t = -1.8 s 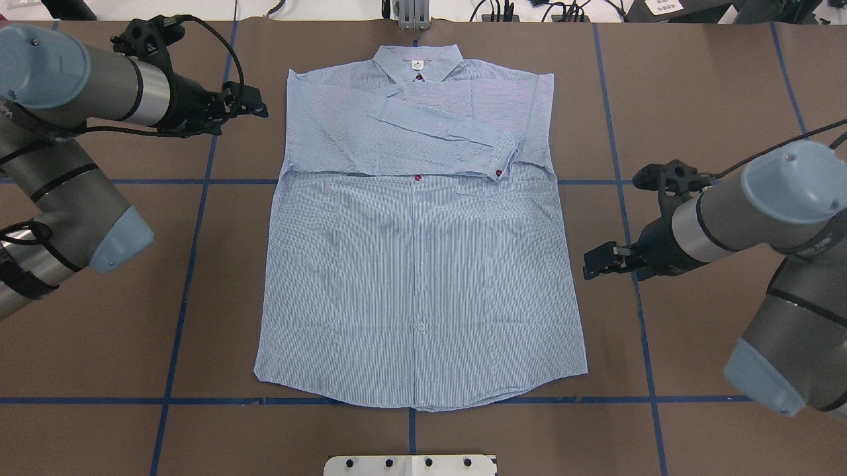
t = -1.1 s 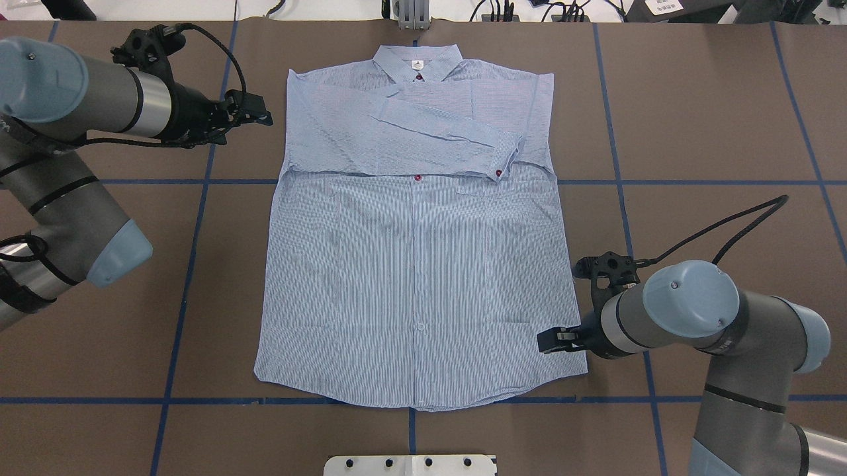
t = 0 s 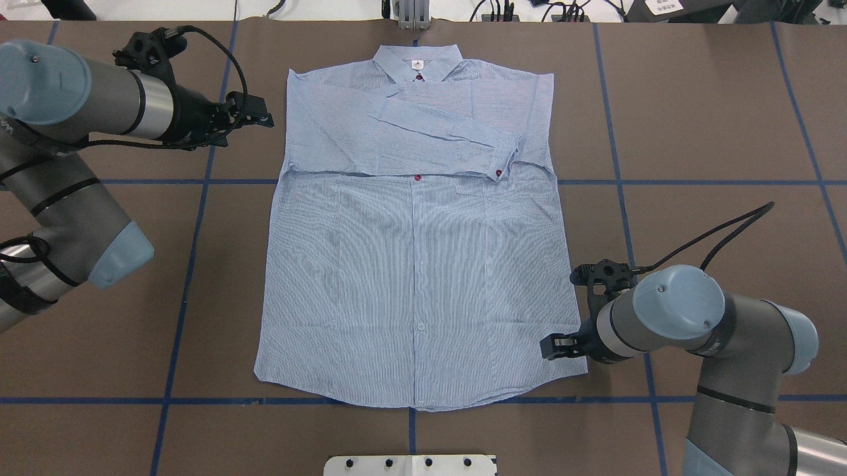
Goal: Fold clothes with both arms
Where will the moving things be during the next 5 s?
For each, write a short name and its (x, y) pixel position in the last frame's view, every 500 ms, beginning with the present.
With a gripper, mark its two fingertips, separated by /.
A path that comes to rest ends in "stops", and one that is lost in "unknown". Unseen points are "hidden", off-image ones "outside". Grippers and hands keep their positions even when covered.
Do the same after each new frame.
robot's left gripper: (228, 139)/(270, 121) (228, 139)/(271, 122) (228, 139)/(270, 122) (230, 138)/(271, 122) (232, 138)/(270, 122) (229, 172)/(267, 154) (242, 270)/(282, 252) (258, 321)/(301, 305) (264, 336)/(308, 321) (255, 350)/(298, 336) (250, 359)/(294, 345)
robot's right gripper: (550, 354)/(593, 352) (551, 356)/(592, 354) (553, 359)/(588, 357) (559, 361)/(579, 360) (563, 360)/(564, 360) (554, 349)/(555, 349) (553, 334)/(554, 334) (553, 327)/(554, 327) stops

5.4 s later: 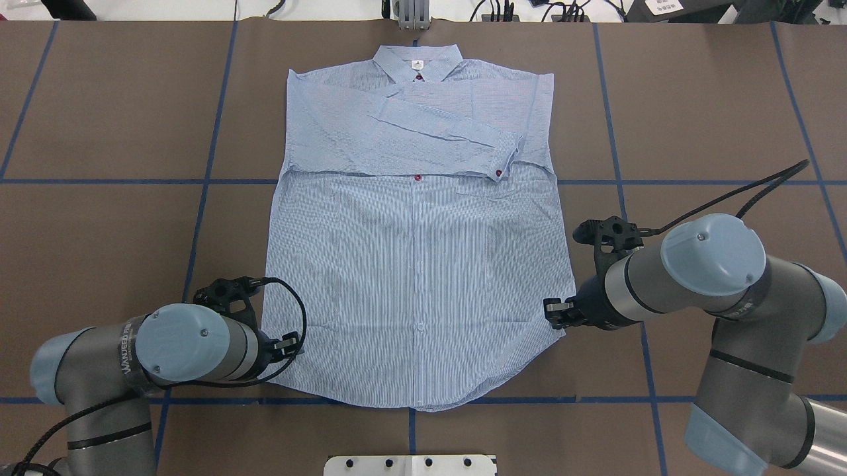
light blue striped shirt: (416, 235) (416, 234) (416, 234) (416, 234) (416, 234) (416, 240) (421, 260) (426, 279) (425, 276) (424, 272) (423, 268)
robot's left gripper: (253, 363)/(294, 351) (258, 366)/(290, 356) (261, 365)/(289, 357) (270, 367)/(281, 364) (276, 366)/(276, 366) (272, 365)/(273, 365) (271, 382)/(272, 382) (254, 394)/(254, 394) stops
robot's right gripper: (555, 323)/(555, 323) (555, 320)/(556, 320) (557, 318)/(558, 318) (559, 317)/(559, 317) (559, 317)/(560, 317) (567, 316)/(568, 316) (593, 344)/(593, 344) (610, 365)/(611, 365) (615, 348)/(616, 348) (617, 340)/(618, 340) (619, 335)/(620, 335)

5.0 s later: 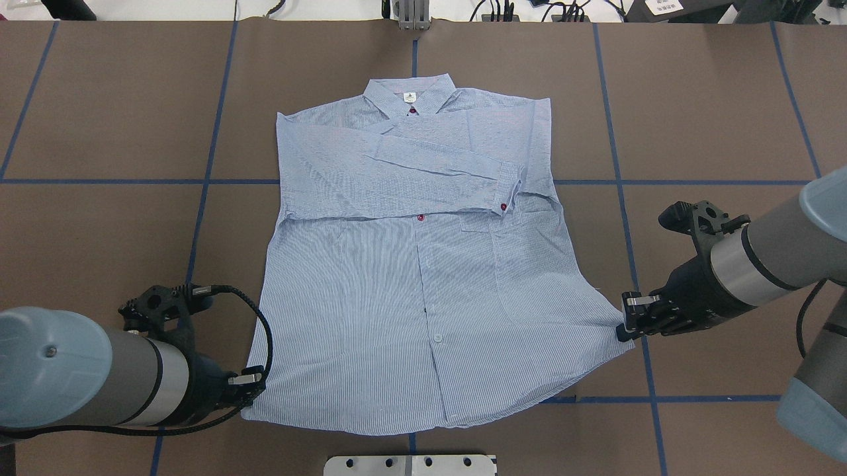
light blue striped shirt: (423, 268) (421, 259) (420, 247) (420, 235) (421, 207) (421, 186) (418, 176) (418, 170) (417, 165) (415, 158) (412, 153)
robot's left gripper: (248, 396)/(249, 396) (249, 396)/(249, 396) (258, 389)/(258, 389) (261, 338)/(262, 338) (272, 262)/(273, 262) (255, 188)/(256, 188) (263, 156)/(264, 155) (258, 121)/(259, 121) (261, 97)/(261, 97) (262, 89)/(263, 89) (263, 84)/(263, 84)
robot's right gripper: (619, 336)/(620, 336) (622, 330)/(622, 330) (617, 319)/(618, 319) (597, 273)/(598, 273) (589, 209)/(589, 209) (578, 152)/(579, 153) (558, 105)/(558, 105) (545, 81)/(546, 81) (547, 70)/(548, 70) stops

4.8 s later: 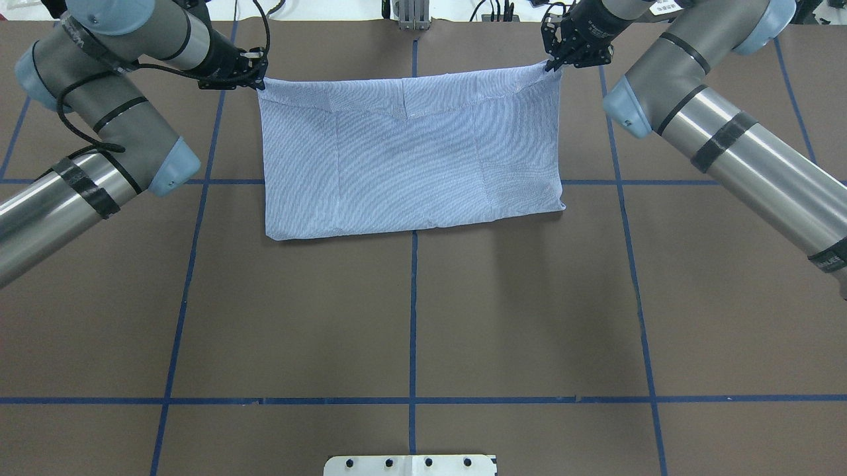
light blue striped shirt: (412, 152) (414, 155) (414, 158) (414, 160) (414, 160) (414, 160) (414, 160) (414, 160) (413, 160) (448, 199) (476, 243)
robot's left gripper: (261, 85)/(261, 85) (267, 82)/(267, 82) (274, 83)/(275, 83) (260, 90)/(286, 80) (251, 90)/(293, 74) stops
robot's right gripper: (549, 69)/(550, 69) (548, 73)/(549, 73) (540, 72)/(542, 72) (531, 77)/(558, 88) (531, 97)/(574, 113) (531, 154)/(574, 167) (528, 186)/(571, 196) (535, 193)/(555, 198) (544, 203)/(545, 203) (576, 240)/(577, 240) (619, 347)/(620, 347)

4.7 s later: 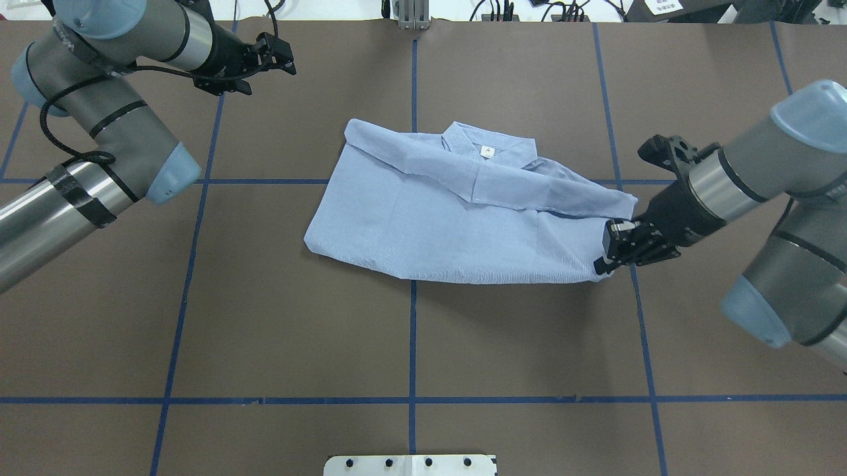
light blue striped shirt: (461, 214) (485, 260) (510, 307) (535, 353) (536, 354) (536, 354) (536, 354) (534, 353) (512, 326) (477, 279) (464, 253)
robot's left gripper: (252, 88)/(293, 70) (252, 92)/(292, 74) (250, 98)/(292, 80) (285, 167)/(326, 153) (345, 274)/(387, 254) (357, 298)/(394, 281) (359, 295)/(390, 281) (377, 290)/(379, 289) (365, 236)/(367, 236) (360, 143)/(361, 143) (372, 99)/(373, 99)
robot's right gripper: (595, 268)/(595, 269) (626, 403)/(627, 403) outside (567, 387)/(606, 393) (550, 278)/(598, 292) (547, 263)/(594, 277) (547, 262)/(594, 276) (548, 260)/(595, 274) (550, 253)/(597, 268) (545, 236)/(591, 251) (538, 225)/(585, 240)

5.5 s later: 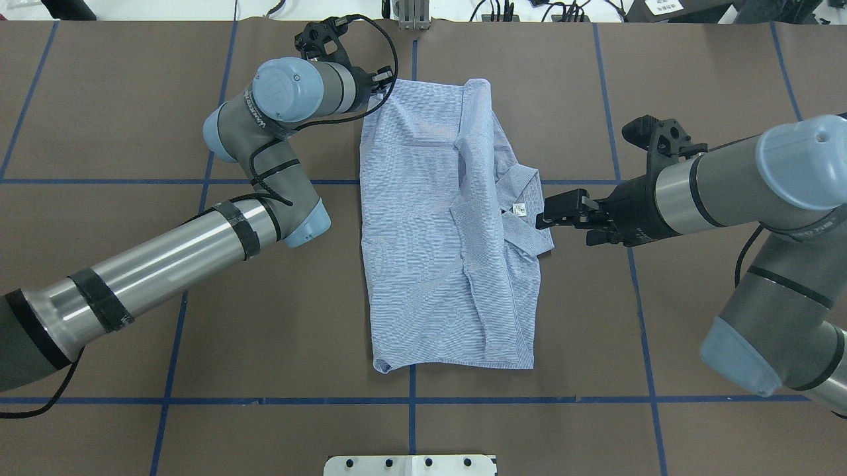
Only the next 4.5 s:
robot's left gripper: (380, 87)/(381, 87) (384, 82)/(385, 81) (384, 76)/(392, 72) (361, 74)/(398, 59) (303, 81)/(343, 69) (257, 104)/(295, 94) (246, 113)/(284, 103) stops
robot's right gripper: (538, 223)/(585, 238) (536, 219)/(583, 234) (526, 213)/(573, 228) (513, 205)/(560, 220) (484, 195)/(534, 203) (465, 195)/(515, 193) (448, 198)/(497, 190) (445, 208)/(491, 197) (464, 214)/(509, 200) (491, 213)/(535, 196)

